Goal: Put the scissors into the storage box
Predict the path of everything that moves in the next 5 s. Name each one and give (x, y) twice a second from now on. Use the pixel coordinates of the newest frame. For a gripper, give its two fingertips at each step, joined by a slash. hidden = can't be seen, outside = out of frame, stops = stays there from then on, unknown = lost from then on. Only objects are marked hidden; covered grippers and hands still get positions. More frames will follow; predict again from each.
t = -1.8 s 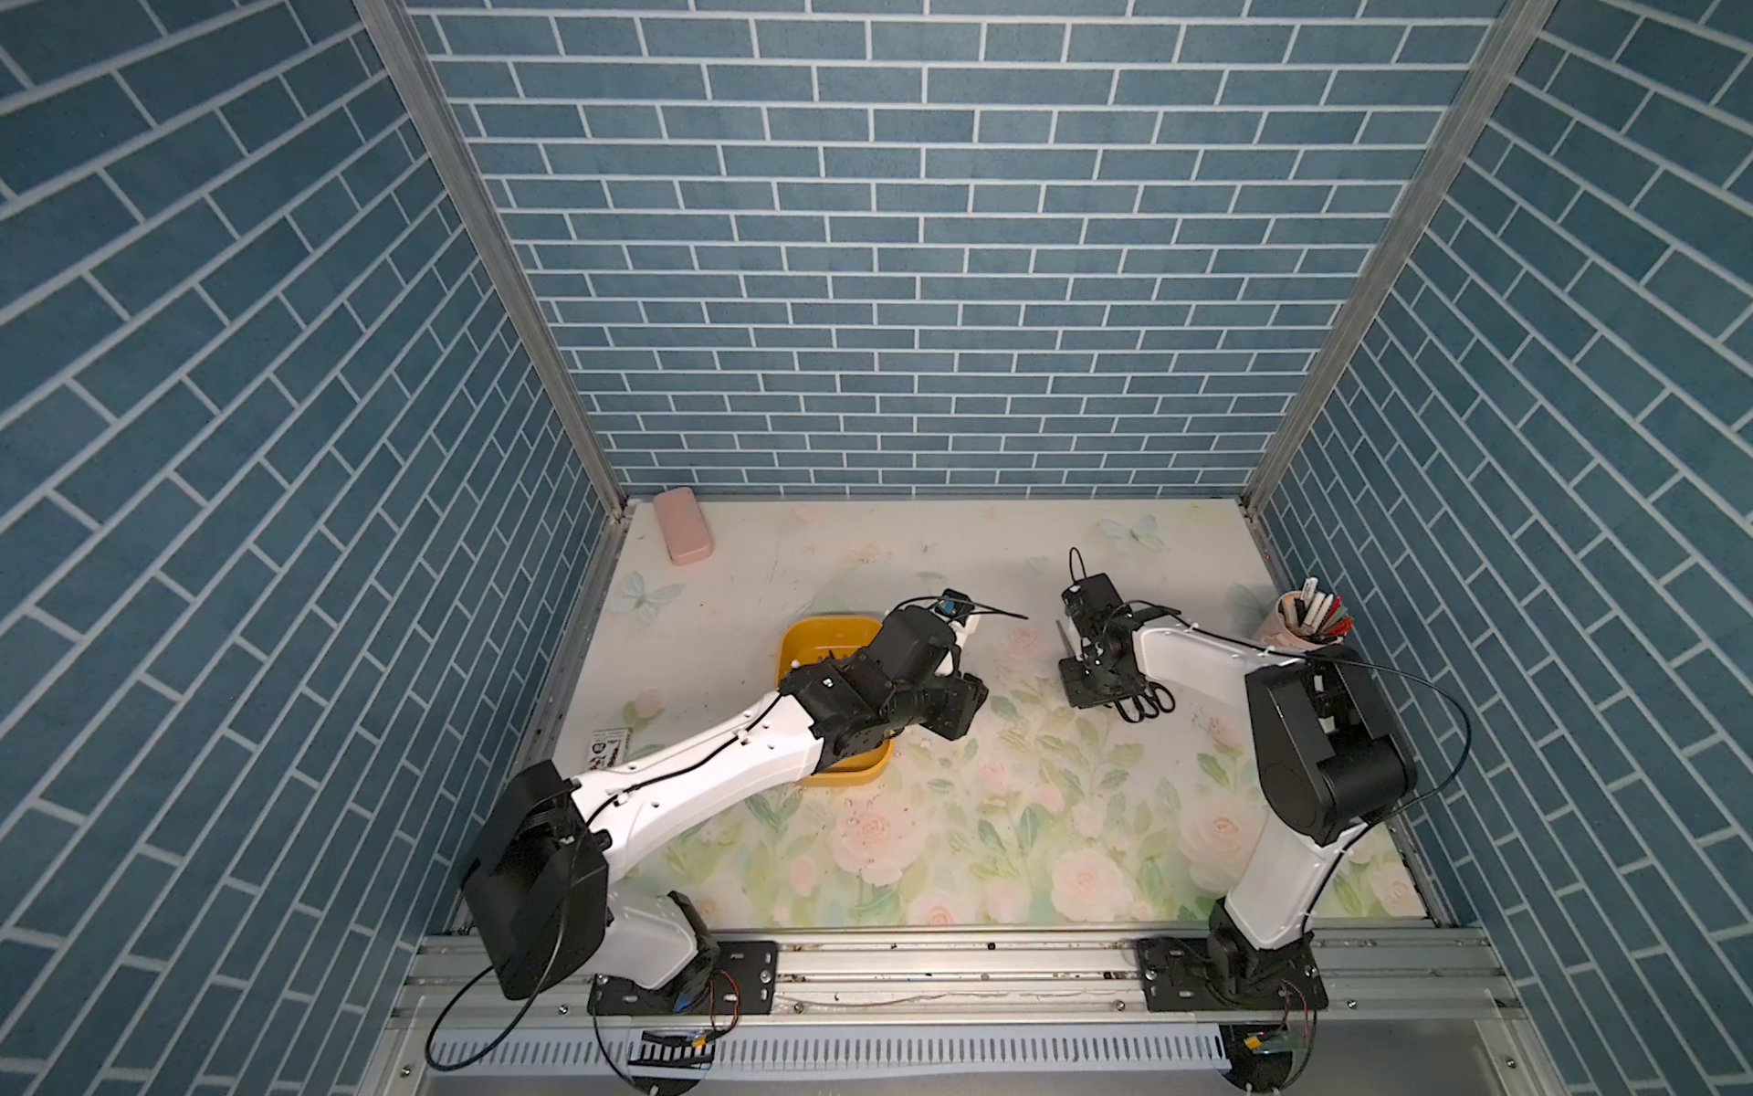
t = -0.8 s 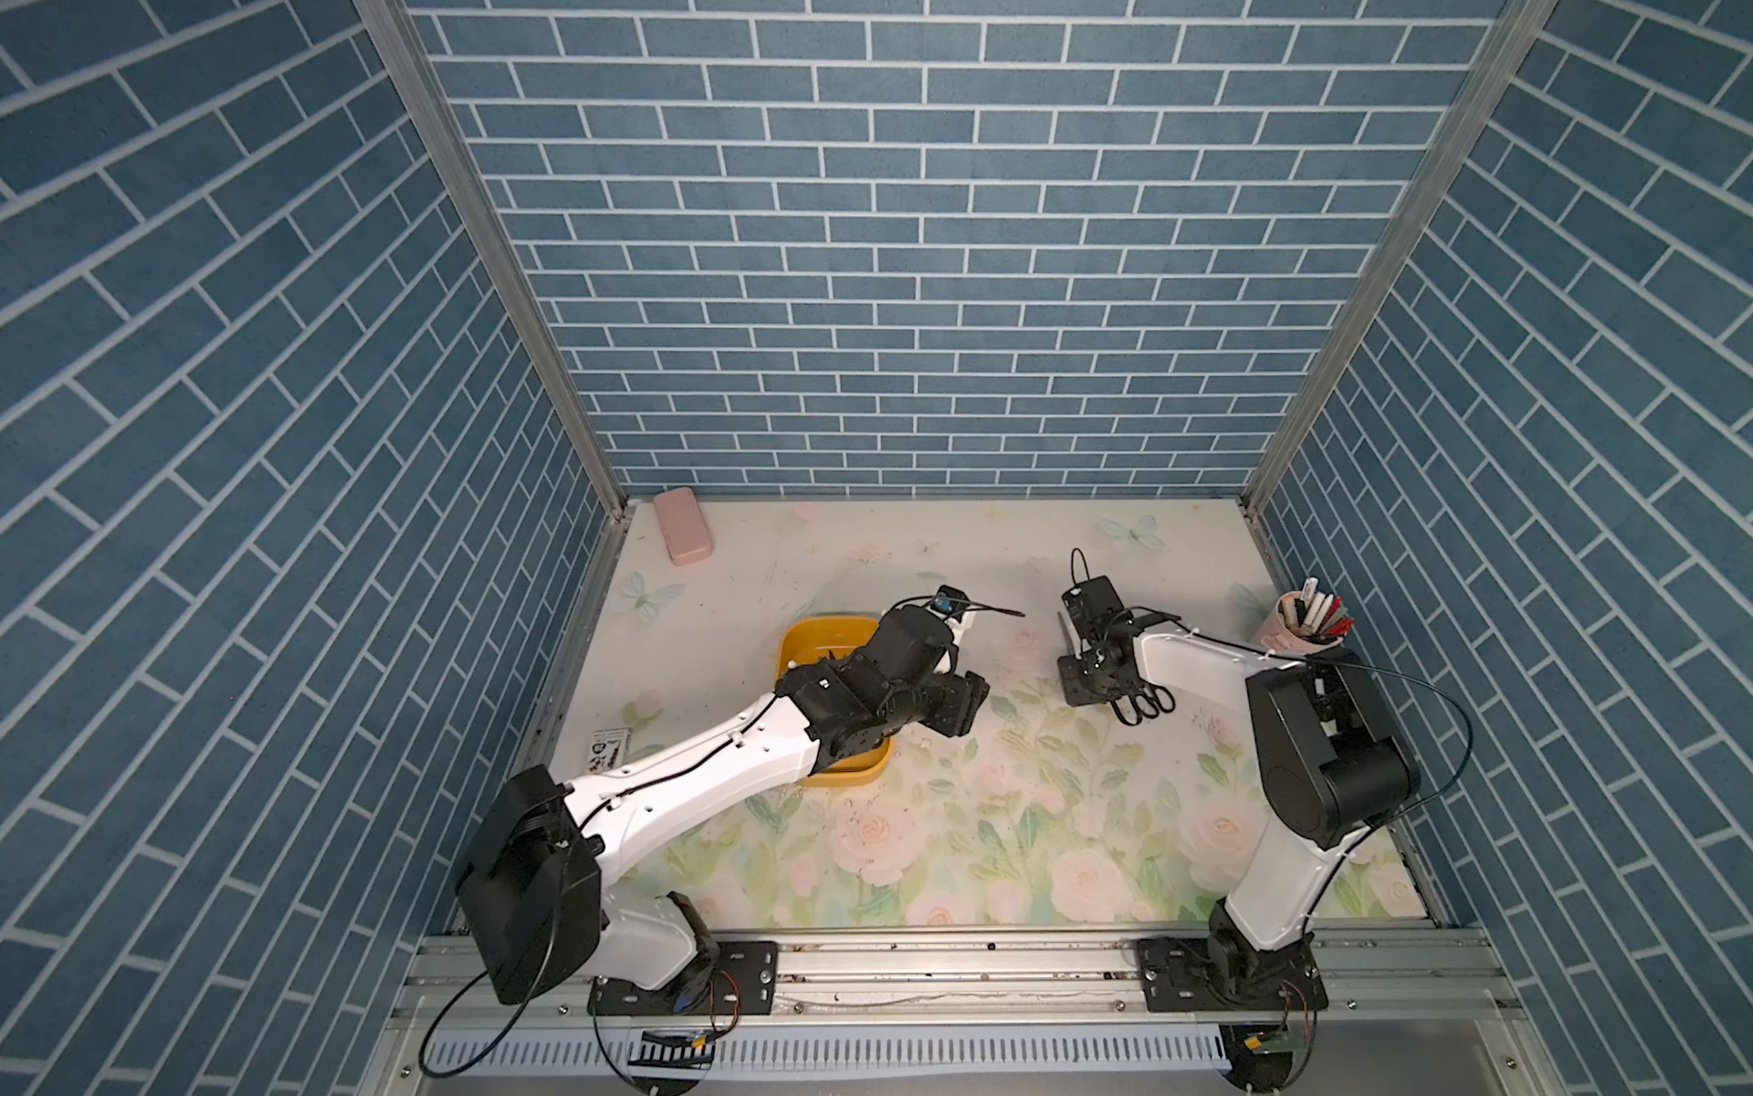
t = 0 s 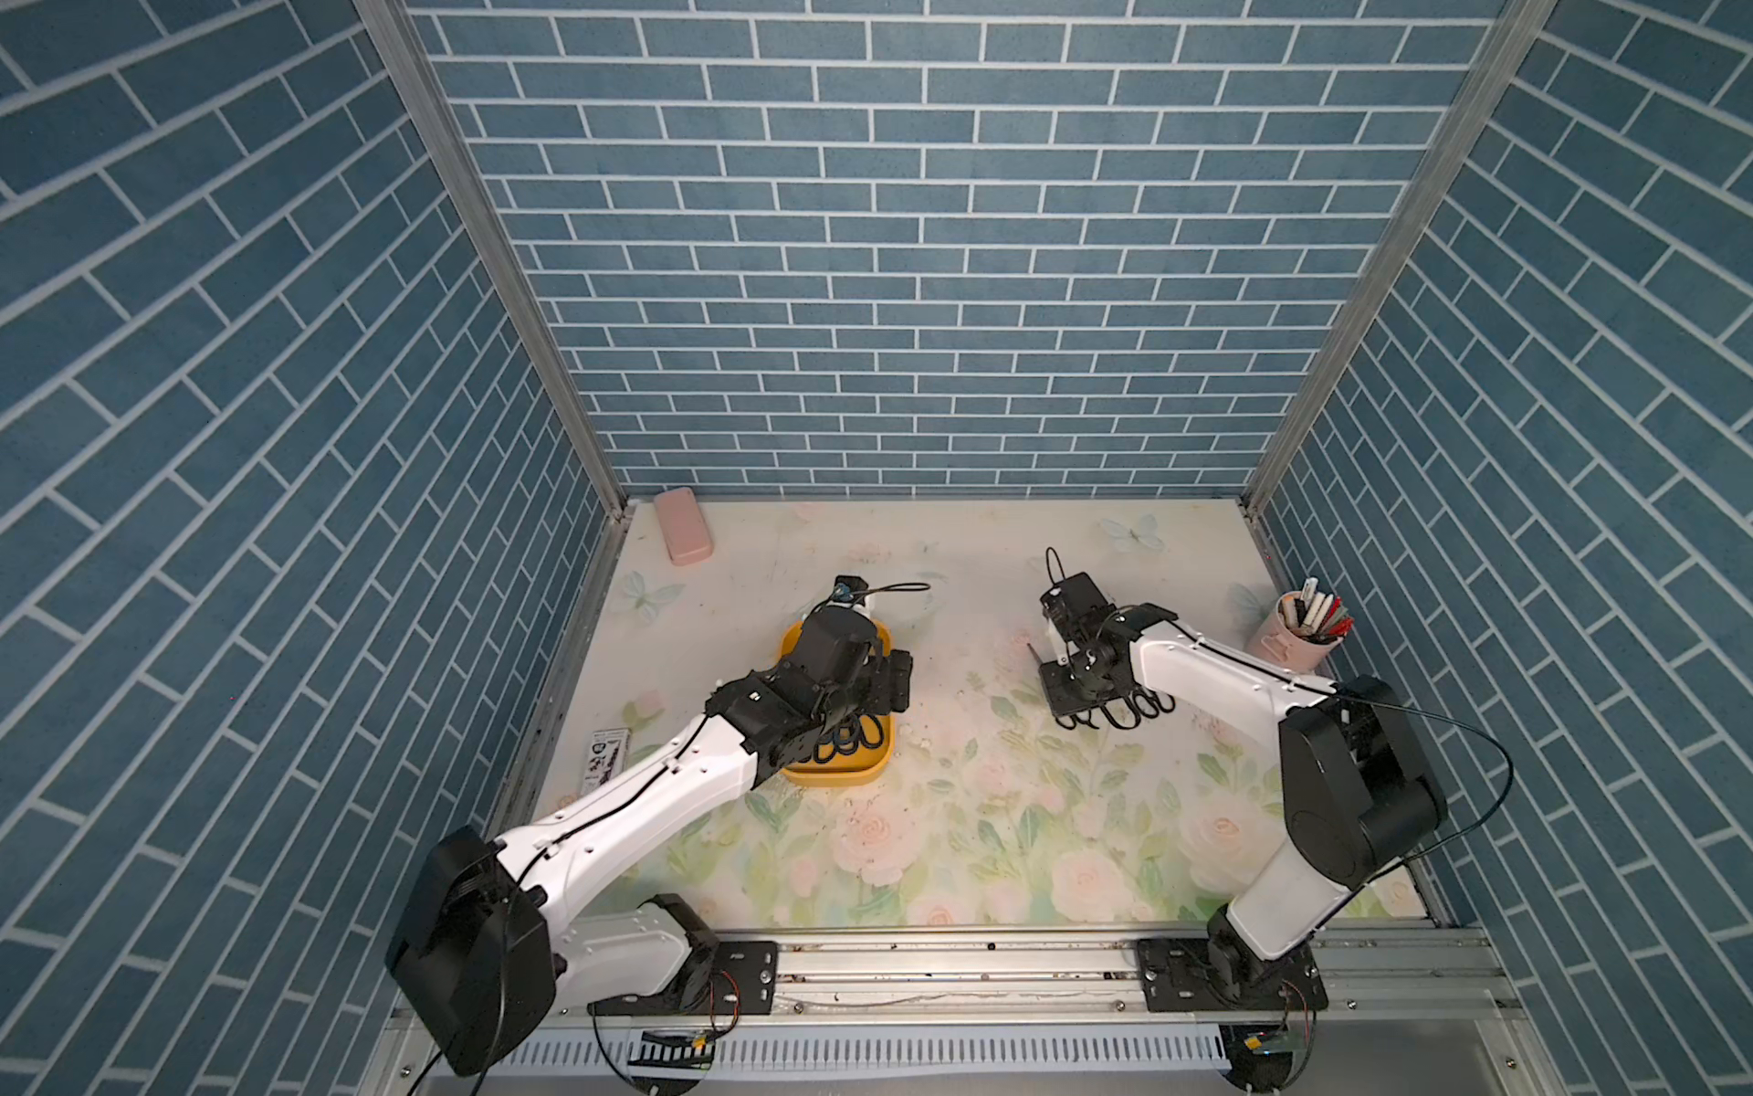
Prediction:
black-handled scissors: (1071, 693) (1068, 696) (1068, 696) (1068, 696) (1068, 696) (1053, 684) (947, 673) (864, 689) (845, 707) stops
left gripper: (901, 710)/(912, 660) (896, 717)/(907, 668) (905, 729)/(928, 678) (909, 734)/(938, 681) (908, 731)/(938, 676) (887, 739)/(919, 679) (813, 721)/(834, 663) (768, 704)/(776, 649) (771, 698)/(777, 641) (870, 734)/(899, 678) (1024, 814)/(1082, 765)
right gripper: (1057, 712)/(1087, 704) (1057, 718)/(1087, 709) (1061, 726)/(1091, 717) (1058, 727)/(1086, 719) (1056, 726)/(1080, 718) (1046, 718)/(1064, 711) (954, 716)/(971, 709) (870, 725)/(887, 717) (857, 716)/(867, 692) (964, 696)/(962, 648) (1115, 708)/(1119, 660)

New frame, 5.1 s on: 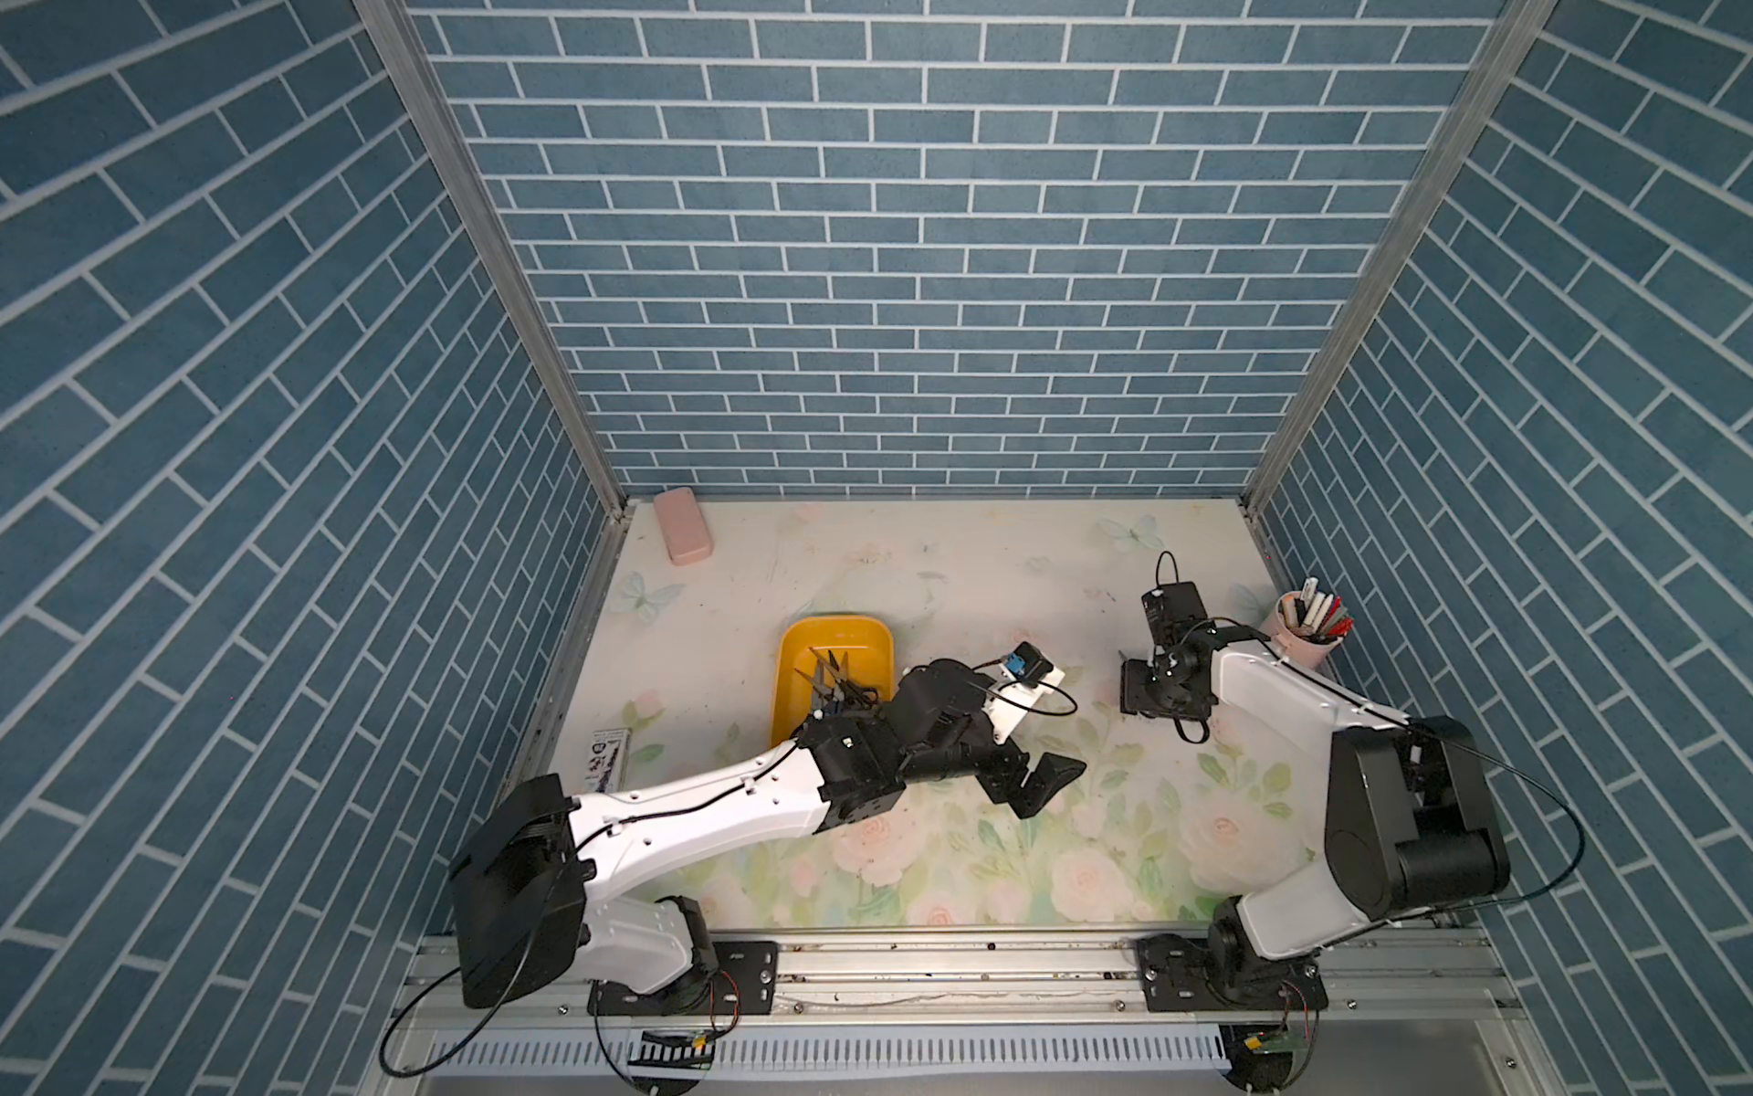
small black-handled scissors: (1145, 690) (1145, 690) (1145, 690) (1126, 695) (1054, 713) (1011, 723) stops
left gripper: (1027, 817)/(1085, 767) (1019, 806)/(1074, 751) (1013, 803)/(1068, 745) (981, 788)/(1030, 723) (890, 741)/(919, 670) (833, 718)/(841, 652) (830, 718)/(838, 655) (835, 718)/(841, 655) (832, 717)/(835, 655) stops
right gripper: (1123, 712)/(1129, 663) (1137, 712)/(1137, 663) (1134, 701)/(1134, 658) (1111, 713)/(1115, 676) (1035, 737)/(1053, 714) (997, 762)/(1024, 748) (994, 756)/(1027, 748) (989, 753)/(1022, 745) (987, 748)/(1021, 740) stops

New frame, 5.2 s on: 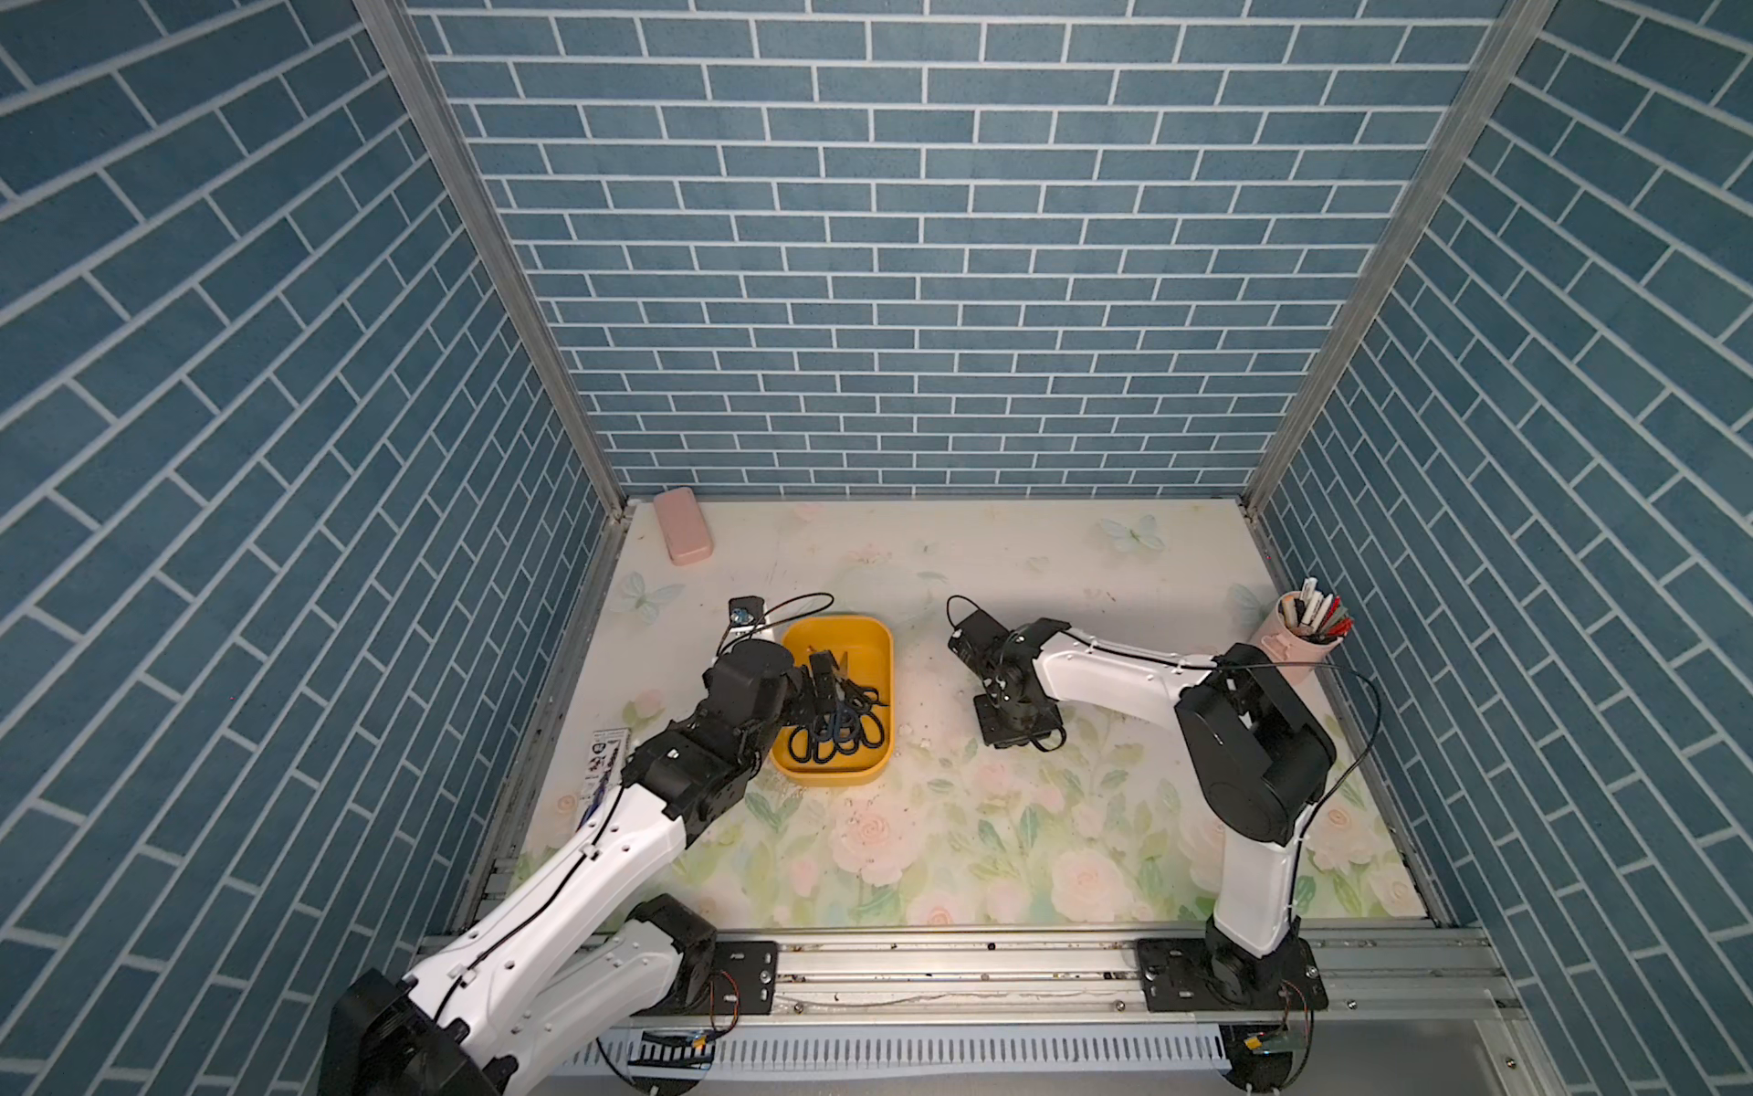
left gripper: (827, 718)/(827, 655) (827, 718)/(827, 655) (827, 715)/(827, 652) (827, 715)/(827, 652) (819, 704)/(814, 647) (822, 704)/(816, 644) (818, 700)/(810, 642) (816, 700)/(809, 643) (813, 695)/(806, 637) stops

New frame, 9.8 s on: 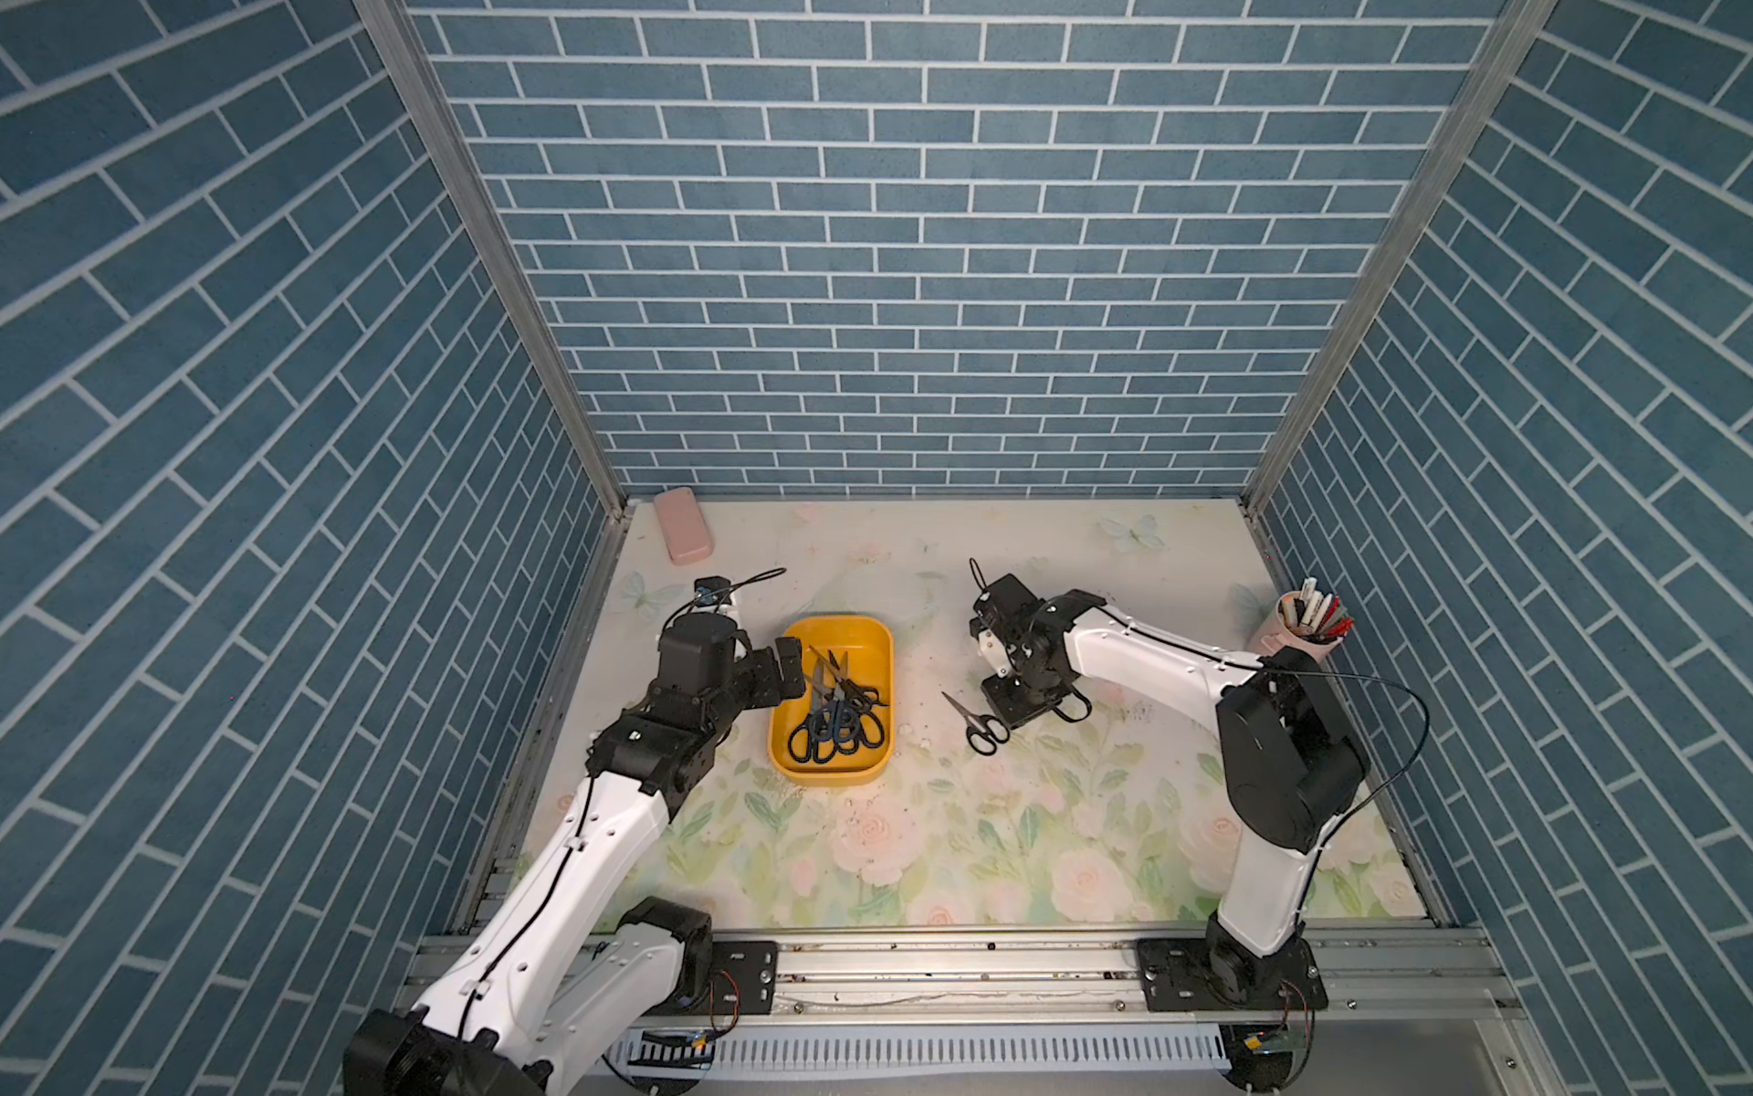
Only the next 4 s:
small black-handled scissors: (978, 726) (976, 726) (974, 725) (972, 723) (959, 690) (884, 663) (852, 682) stops
left gripper: (800, 693)/(794, 638) (800, 693)/(794, 640) (800, 693)/(794, 641) (798, 693)/(790, 639) (790, 689)/(780, 634) (774, 686)/(760, 629) (767, 687)/(749, 632) (695, 705)/(728, 658) (621, 715)/(711, 681)
right gripper: (997, 718)/(1022, 723) (988, 722)/(1010, 731) (980, 726)/(1002, 736) (978, 729)/(998, 735) (969, 698)/(986, 704) (892, 677)/(909, 685) (850, 700)/(868, 702) (983, 702)/(1038, 700) (1141, 694)/(1232, 692)

